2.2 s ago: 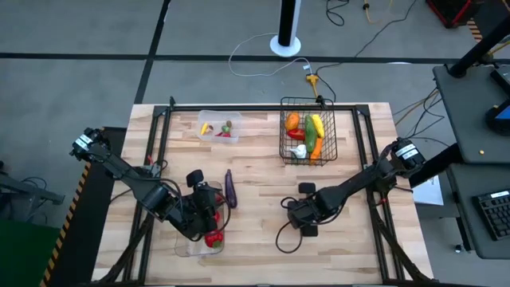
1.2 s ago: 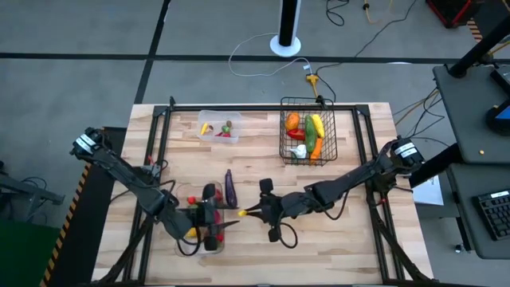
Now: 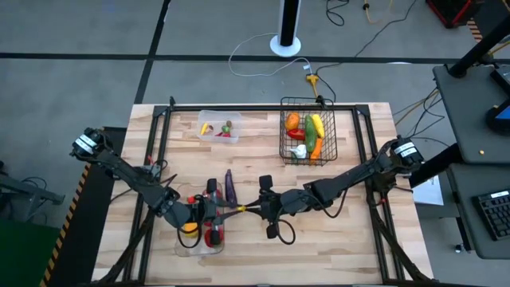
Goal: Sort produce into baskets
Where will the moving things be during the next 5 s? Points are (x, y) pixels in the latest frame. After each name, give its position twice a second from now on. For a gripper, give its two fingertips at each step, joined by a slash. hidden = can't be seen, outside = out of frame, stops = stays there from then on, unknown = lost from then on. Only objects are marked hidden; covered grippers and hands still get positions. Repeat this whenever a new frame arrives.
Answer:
small yellow vegetable: (243, 208) (236, 196) (224, 173) hidden hidden hidden (228, 134) stops
robot's left gripper: (243, 206)/(243, 209) (243, 203)/(243, 203) (234, 174)/(234, 174) (218, 134)/(219, 134) (214, 121)/(214, 121) (216, 120)/(217, 122) (215, 118)/(218, 122) (219, 144)/(221, 149) (219, 164)/(221, 170) stops
robot's right gripper: (244, 209)/(244, 209) (245, 207)/(245, 201) (254, 189)/(256, 180) (254, 189)/(256, 180) (254, 189)/(256, 180) (253, 190)/(256, 179) (253, 189)/(256, 177) (249, 192)/(252, 181) (241, 203)/(246, 188) (230, 210)/(237, 195) (229, 209)/(237, 195)

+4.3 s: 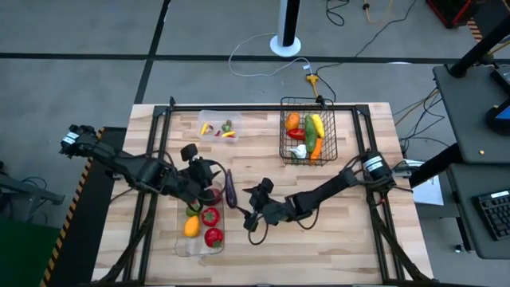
purple eggplant: (230, 190) (231, 188) (232, 186) (231, 185) (229, 185) (231, 184) (229, 183) (229, 183) (242, 169) (265, 146) hidden
robot's left gripper: (218, 164)/(220, 170) (218, 164)/(220, 170) (218, 162)/(221, 168) (218, 162)/(221, 168) (218, 163)/(220, 169) (218, 164)/(220, 170) (218, 164)/(220, 170) (218, 164)/(220, 170) (218, 165)/(220, 171) (218, 181)/(220, 188) (217, 190)/(218, 197)
robot's right gripper: (236, 206)/(243, 191) (229, 209)/(237, 195) (230, 208)/(238, 195) (239, 204)/(247, 190) (234, 204)/(242, 188) (229, 201)/(237, 186) (229, 200)/(237, 187) (230, 198)/(237, 187) (236, 192)/(241, 185) (252, 182)/(257, 174) (293, 136)/(301, 130)

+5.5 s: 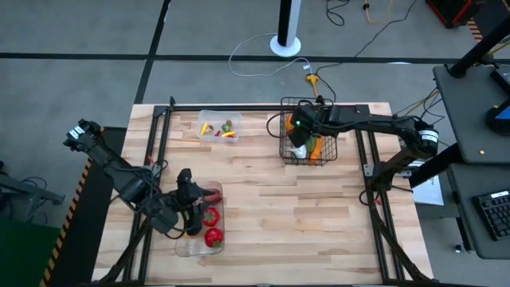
robot's left gripper: (216, 194)/(217, 201) (216, 194)/(217, 201) (216, 196)/(217, 203) (230, 188)/(232, 195) (215, 153)/(215, 159) (191, 146)/(193, 153) (192, 144)/(193, 150) (199, 151)/(200, 157) (202, 156)/(203, 162) stops
robot's right gripper: (302, 129)/(310, 124) (298, 133)/(309, 126) (292, 142)/(302, 131) (269, 185)/(270, 169) (282, 169)/(283, 156) (311, 165)/(310, 152) (330, 163)/(328, 151) (328, 167)/(327, 156) (322, 172)/(322, 160) stops

